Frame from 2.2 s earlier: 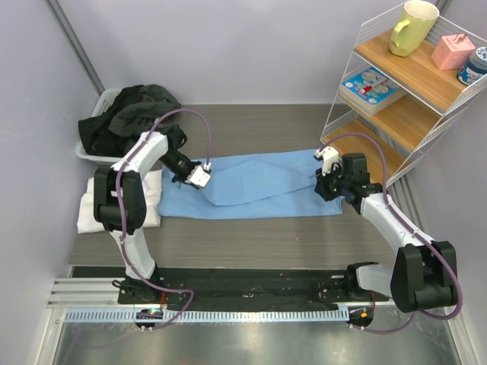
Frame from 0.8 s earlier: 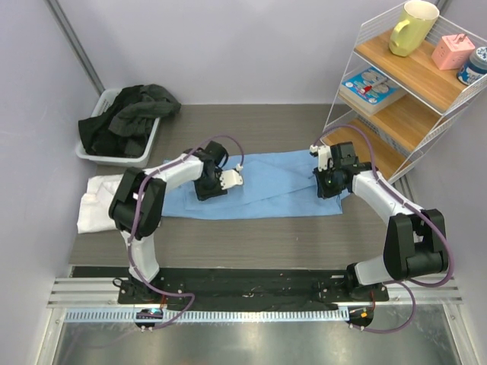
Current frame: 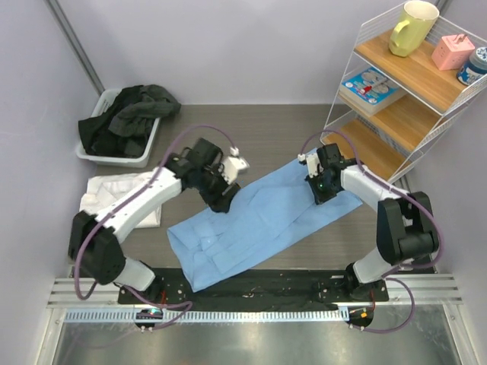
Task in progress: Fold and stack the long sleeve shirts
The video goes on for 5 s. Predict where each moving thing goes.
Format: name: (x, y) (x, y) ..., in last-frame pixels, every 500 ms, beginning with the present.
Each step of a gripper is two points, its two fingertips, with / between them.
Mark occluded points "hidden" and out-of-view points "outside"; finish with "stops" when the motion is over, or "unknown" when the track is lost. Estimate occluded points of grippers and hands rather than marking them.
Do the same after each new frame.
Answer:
light blue long sleeve shirt: (257, 221) (244, 206) (242, 187) (254, 182) (262, 179) (264, 178) (263, 178) (261, 187) (258, 193) (257, 181) (258, 168)
robot's left gripper: (221, 200)/(230, 212) (186, 159)/(208, 173) (191, 182)/(209, 195) (213, 215)/(218, 224) (235, 215)/(242, 231) (220, 234)/(216, 258) (234, 233)/(228, 252) (234, 251)/(233, 252) (230, 261)/(230, 261) (232, 233)/(231, 233) (237, 165)/(237, 165)
robot's right gripper: (318, 202)/(318, 202) (300, 186)/(300, 186) (273, 140)/(273, 140) (282, 120)/(283, 119) (308, 143)/(315, 138) (301, 242)/(299, 223) (294, 251)/(290, 239) (291, 246)/(291, 245) (293, 246)/(293, 246) (292, 222)/(292, 221) (284, 157)/(284, 157)

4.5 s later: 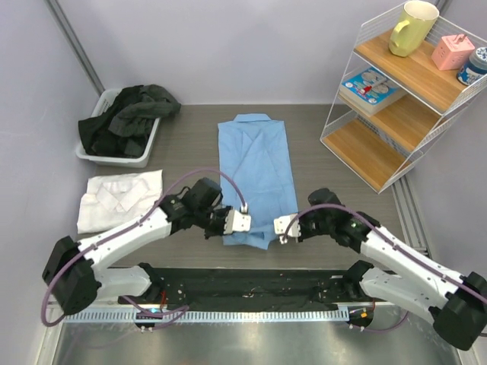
light blue long sleeve shirt: (256, 182) (258, 168) (259, 163) (259, 163) (258, 163) (258, 167) stops
robot's left gripper: (232, 232)/(231, 233) (237, 165)/(237, 165) (229, 161)/(230, 164) (209, 151)/(222, 159) (244, 198)/(253, 196) (233, 207)/(241, 203) (235, 168)/(244, 169) (231, 170)/(239, 169) (240, 203)/(245, 204) (234, 214)/(240, 210) (226, 197)/(233, 196)
robot's right gripper: (292, 222)/(292, 221) (284, 157)/(284, 157) (279, 157)/(281, 147) (289, 147)/(299, 132) (277, 192)/(281, 190) (277, 202)/(281, 202) (277, 168)/(284, 167) (279, 171)/(286, 171) (274, 176)/(280, 176) (279, 199)/(284, 201) (281, 189)/(288, 190)

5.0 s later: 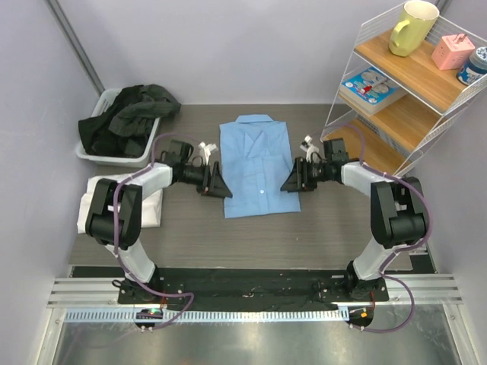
robot's left gripper: (226, 197)/(233, 195) (244, 191)/(253, 186) (232, 181)/(242, 179) (219, 164)/(230, 164) (222, 161)/(231, 161) (227, 160)/(236, 160) (228, 159)/(237, 159) (228, 159)/(238, 157) (228, 158)/(240, 156) (222, 150)/(232, 148) (242, 171)/(250, 167)
robot's right gripper: (281, 189)/(288, 190) (268, 178)/(274, 182) (281, 163)/(287, 164) (283, 160)/(290, 160) (282, 159)/(286, 159) (283, 159)/(283, 159) (288, 157)/(288, 157) (289, 156)/(289, 156) (289, 155)/(290, 155) (289, 150)/(296, 151) (273, 166)/(277, 167)

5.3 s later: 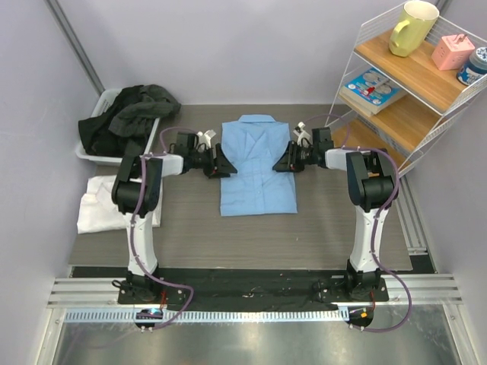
light blue long sleeve shirt: (257, 167) (257, 168) (257, 170) (258, 181) (257, 194) (255, 205) (253, 208) stops
robot's left gripper: (230, 175)/(237, 171) (230, 182)/(238, 197) (245, 212)/(246, 224) (247, 222)/(247, 223) (243, 243)/(243, 243) (241, 244)/(241, 244) (239, 248)/(239, 249) (240, 246)/(240, 246) (242, 194)/(242, 194) (244, 189)/(244, 190) (245, 188)/(245, 189)
robot's right gripper: (273, 169)/(276, 170) (261, 160)/(265, 160) (249, 188)/(252, 187) (250, 200)/(252, 200) (250, 190)/(252, 188) (257, 206)/(258, 204) (254, 204)/(255, 202) (254, 222)/(255, 221) (257, 233)/(258, 232) (254, 221)/(255, 218) (261, 185)/(265, 182)

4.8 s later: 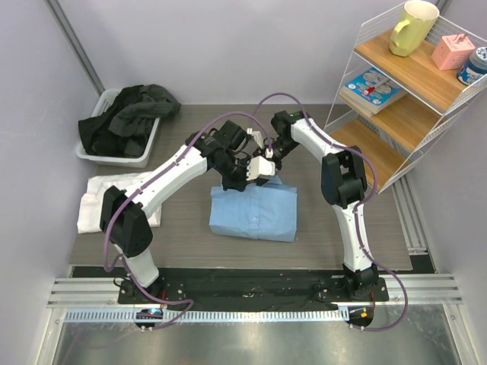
light blue long sleeve shirt: (253, 211) (255, 208) (250, 209) (245, 217) (245, 217) (246, 214) (246, 202) stops
robot's left gripper: (244, 190)/(244, 190) (248, 183)/(248, 183) (245, 184)/(245, 185) (243, 190)/(243, 191) (224, 166)/(227, 177) (225, 182)/(228, 188) (222, 173)/(222, 174) (199, 164)/(214, 166) (230, 213)/(240, 206) (229, 210)/(237, 207) (224, 194)/(234, 189)
robot's right gripper: (257, 187)/(259, 183) (259, 185)/(261, 184) (259, 187)/(261, 186) (262, 188)/(266, 186) (282, 177)/(290, 174) (281, 201)/(283, 200) (280, 183)/(281, 182) (277, 162)/(293, 156) (259, 220)/(269, 223) (269, 175)/(277, 175) (259, 176)/(263, 176)

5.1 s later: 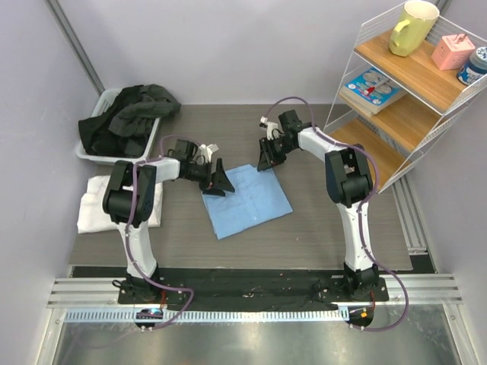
light blue long sleeve shirt: (246, 200) (256, 220) (256, 220) (256, 219) (254, 213) (239, 190) (201, 144) (239, 182) (240, 185) (246, 188) (263, 205)
robot's left gripper: (226, 196)/(235, 192) (213, 199)/(227, 198) (212, 194)/(224, 193) (228, 202)/(234, 199) (235, 204)/(238, 202) (224, 168)/(224, 168) (221, 145)/(221, 146) (257, 197)/(261, 213) (232, 169)/(235, 177) (240, 215)/(241, 219) (247, 169)/(261, 183)
robot's right gripper: (258, 171)/(262, 170) (240, 181)/(247, 174) (258, 196)/(266, 187) (269, 214)/(276, 206) (268, 213)/(275, 206) (284, 195)/(298, 190) (294, 193)/(308, 190) (303, 200)/(317, 201) (301, 202)/(312, 203) (304, 199)/(316, 200) (298, 183)/(312, 181)

